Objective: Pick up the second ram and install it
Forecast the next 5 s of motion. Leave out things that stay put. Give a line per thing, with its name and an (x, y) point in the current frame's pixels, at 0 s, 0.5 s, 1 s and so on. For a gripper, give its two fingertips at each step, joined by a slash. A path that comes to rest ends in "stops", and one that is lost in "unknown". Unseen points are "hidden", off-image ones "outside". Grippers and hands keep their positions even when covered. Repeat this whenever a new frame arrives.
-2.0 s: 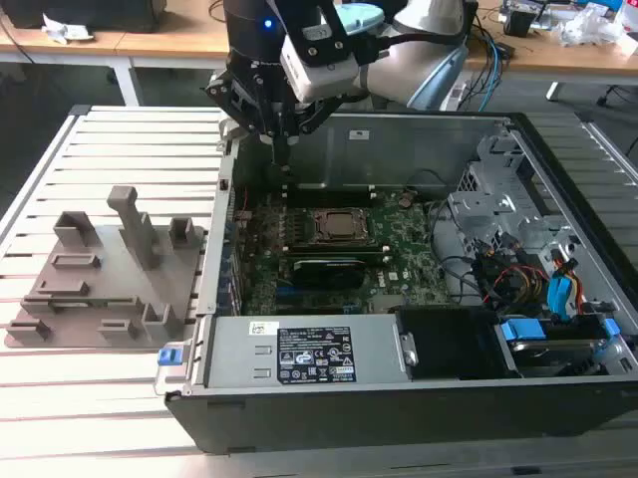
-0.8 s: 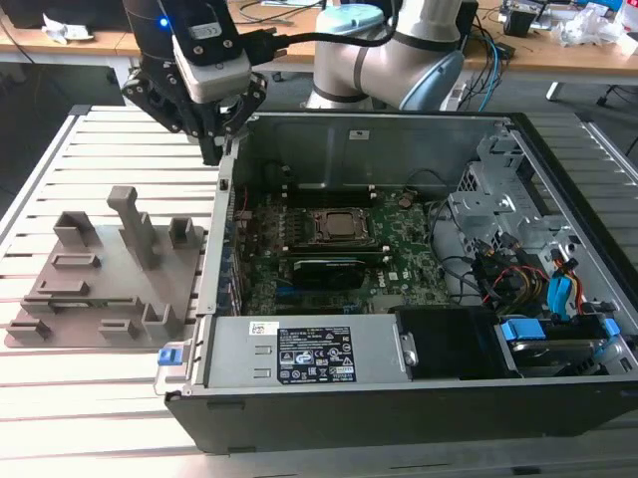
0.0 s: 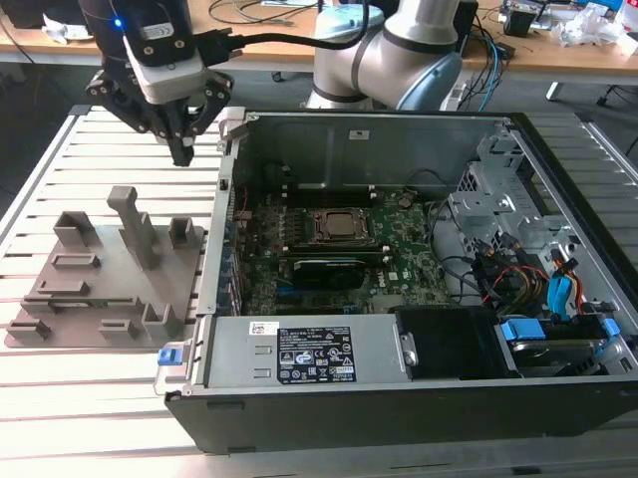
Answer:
gripper: (184, 175)/(184, 175) (160, 176)/(159, 176) (142, 176)/(141, 176) (123, 177)/(122, 177) (110, 178)/(110, 178) (92, 179)/(92, 178) (72, 179)/(72, 179) (49, 180)/(48, 180) (38, 181)/(38, 181) stops

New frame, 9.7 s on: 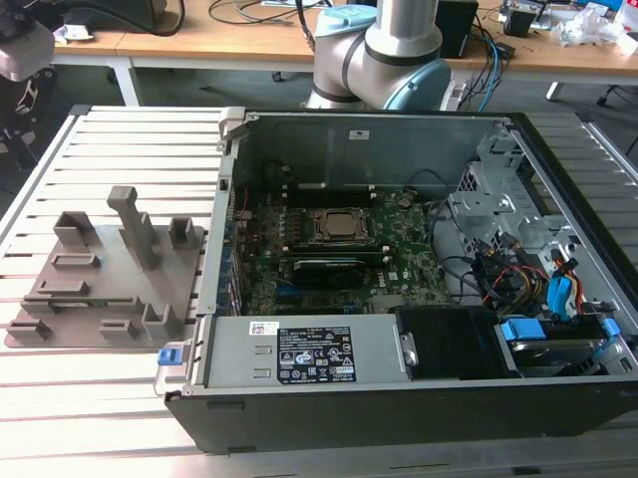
gripper: (32, 180)/(32, 180) (32, 180)/(31, 180) (31, 180)/(30, 181) (29, 181)/(29, 181) (28, 181)/(27, 181) (27, 181)/(27, 182) (26, 182)/(26, 182) (25, 182)/(25, 183) (24, 183)/(24, 183) (24, 183)/(24, 183) (27, 177)/(21, 190)

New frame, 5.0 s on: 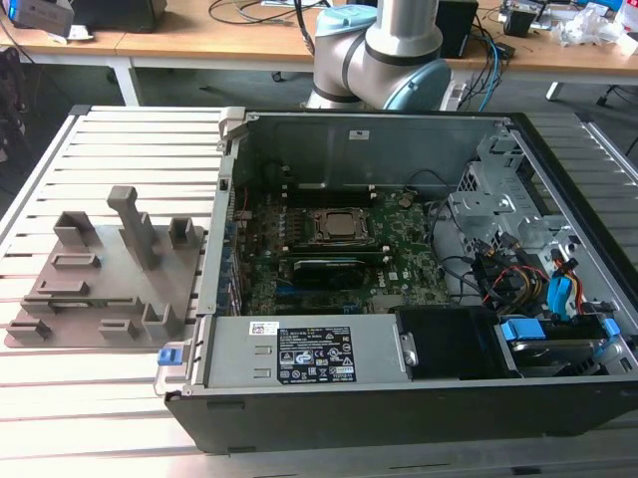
gripper: (27, 177)/(21, 190) (27, 177)/(21, 190) (29, 177)/(21, 191) (30, 179)/(22, 192) (33, 184)/(25, 198) (35, 188)/(27, 201) (36, 190)/(29, 204) (38, 194)/(31, 208) (40, 197)/(32, 211) (42, 201)/(34, 215) (43, 205)/(36, 219)

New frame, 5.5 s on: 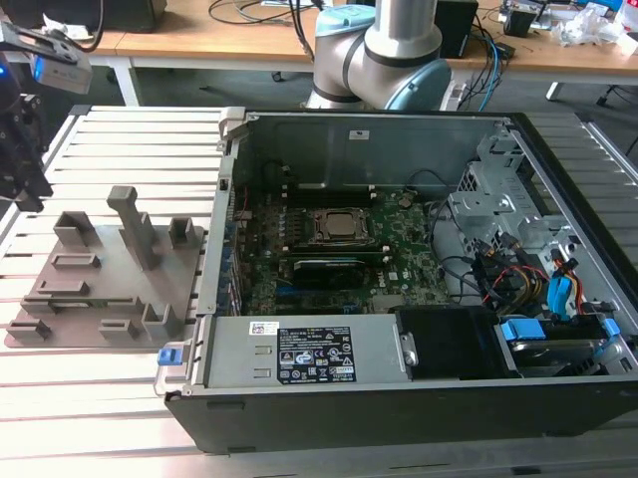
gripper: (45, 208)/(38, 222) (47, 212)/(40, 226) (49, 215)/(42, 229) (51, 218)/(44, 232) (53, 220)/(46, 234) (54, 223)/(48, 237) (57, 227)/(50, 240) (58, 229)/(51, 242) (59, 231)/(53, 244) (64, 240)/(58, 253) (71, 249)/(65, 263)

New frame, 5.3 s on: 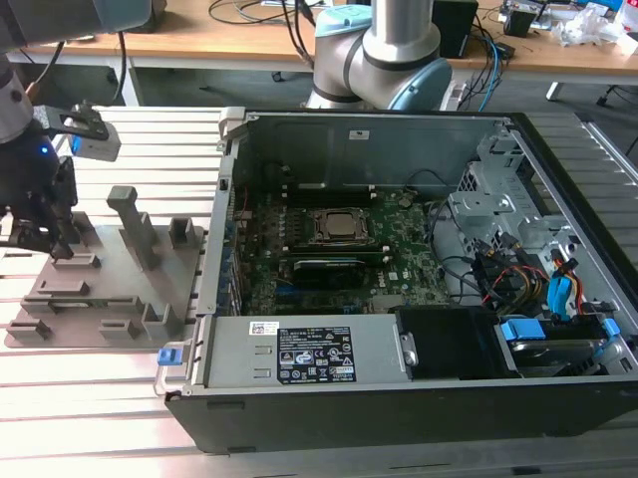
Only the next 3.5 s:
gripper: (73, 253)/(67, 267) (76, 259)/(70, 273) (81, 266)/(76, 279) (85, 276)/(80, 289) (83, 300)/(78, 314) (88, 307)/(83, 321) (87, 312)/(85, 317) (87, 313)/(86, 316)

